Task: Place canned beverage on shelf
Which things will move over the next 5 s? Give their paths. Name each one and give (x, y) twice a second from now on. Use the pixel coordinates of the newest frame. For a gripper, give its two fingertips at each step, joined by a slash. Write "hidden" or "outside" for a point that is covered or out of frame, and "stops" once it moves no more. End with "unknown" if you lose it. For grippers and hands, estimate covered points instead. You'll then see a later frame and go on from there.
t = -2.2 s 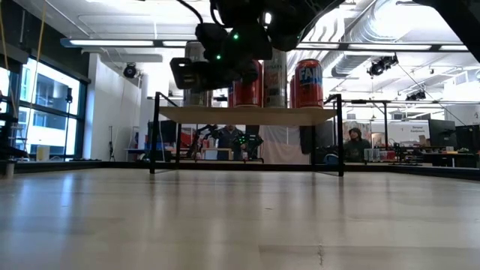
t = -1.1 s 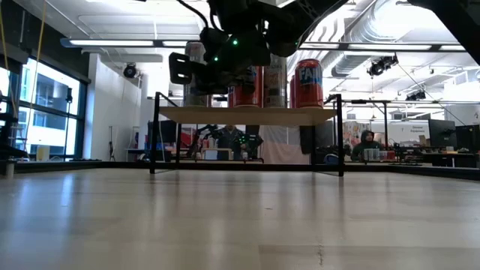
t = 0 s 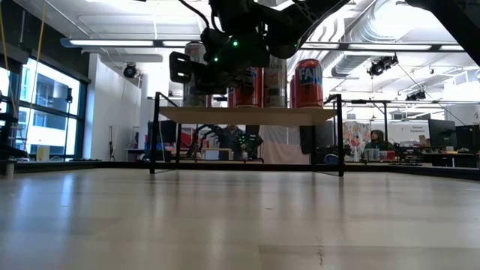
robot's left gripper: outside outside outside outside (149, 6)/outside (158, 7)/outside (162, 11)/(176, 2) (165, 10)/(179, 0) stops
robot's right gripper: (196, 92)/(196, 92) (193, 85)/(193, 85) (191, 36)/(191, 36) (233, 9)/(241, 14) (231, 18)/(248, 27) (238, 40)/(249, 49) (239, 54)/(252, 60) (239, 59)/(252, 63) (254, 25)/(267, 32) (279, 26)/(293, 33) (276, 48)/(289, 50)

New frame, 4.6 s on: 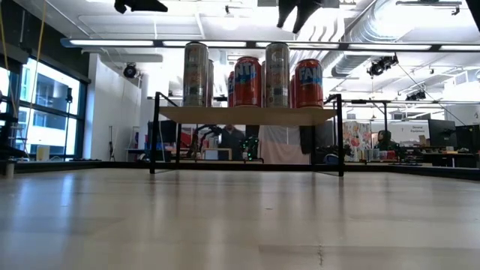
robot's right gripper: (280, 29)/(294, 35) (273, 48)/(287, 50) (278, 50)/(291, 51) (278, 52)/(290, 52) (277, 52)/(289, 51) (265, 25)/(272, 27) (252, 49)/(254, 32) (246, 55)/(240, 36) (251, 68)/(249, 56) (249, 71)/(248, 61) (240, 68)/(239, 59)

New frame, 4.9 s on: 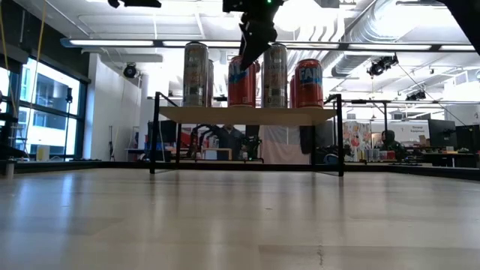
robot's right gripper: (242, 69)/(240, 60) (247, 69)/(244, 59) (249, 70)/(248, 59) (243, 69)/(245, 60) (242, 71)/(244, 64) (237, 68)/(239, 61) (242, 70)/(245, 63) (239, 69)/(241, 61) (230, 64)/(235, 60) stops

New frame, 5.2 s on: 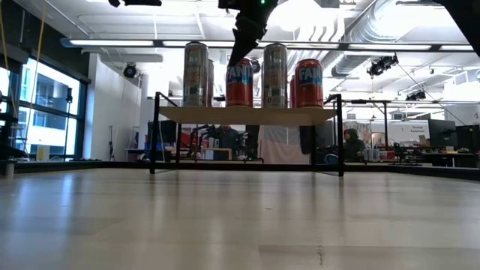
robot's left gripper: (162, 4)/outside (162, 4)/outside (162, 4)/outside (162, 4)/outside (162, 4)/outside (162, 5)/outside (170, 3)/outside (170, 5)/outside (174, 10)/outside (172, 6)/outside (167, 6)/outside
robot's right gripper: (231, 65)/(235, 58) (231, 67)/(235, 59) (237, 70)/(240, 63) (233, 67)/(237, 62) (234, 63)/(238, 55) (224, 27)/(237, 25) (230, 24)/(246, 26) (231, 35)/(243, 40) (232, 43)/(248, 43) (232, 29)/(247, 30) (263, 7)/(276, 9)

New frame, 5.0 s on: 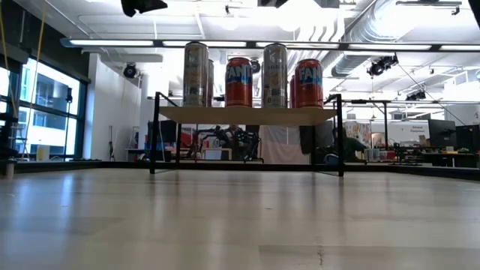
robot's left gripper: (167, 6)/outside (169, 6)/outside (172, 9)/outside (182, 7)/outside (174, 8)/outside (166, 19)/(168, 0) (144, 33)/(141, 23) outside outside outside outside
robot's right gripper: (263, 7)/(276, 9) outside/(272, 12) outside/(294, 0) outside outside outside outside outside outside outside outside

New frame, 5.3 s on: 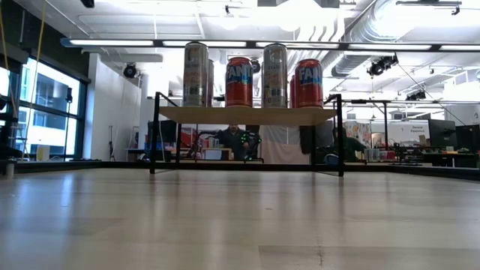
robot's left gripper: outside outside outside outside outside outside outside (119, 17)/(119, 17) (127, 46)/(127, 45) (122, 60)/(122, 60) (119, 61)/(118, 61)
robot's right gripper: outside outside outside outside outside (377, 17)/(376, 19) (373, 34)/(372, 36) (372, 44)/(371, 46) (370, 49)/(369, 50) (368, 59)/(367, 60) (368, 73)/(367, 74)

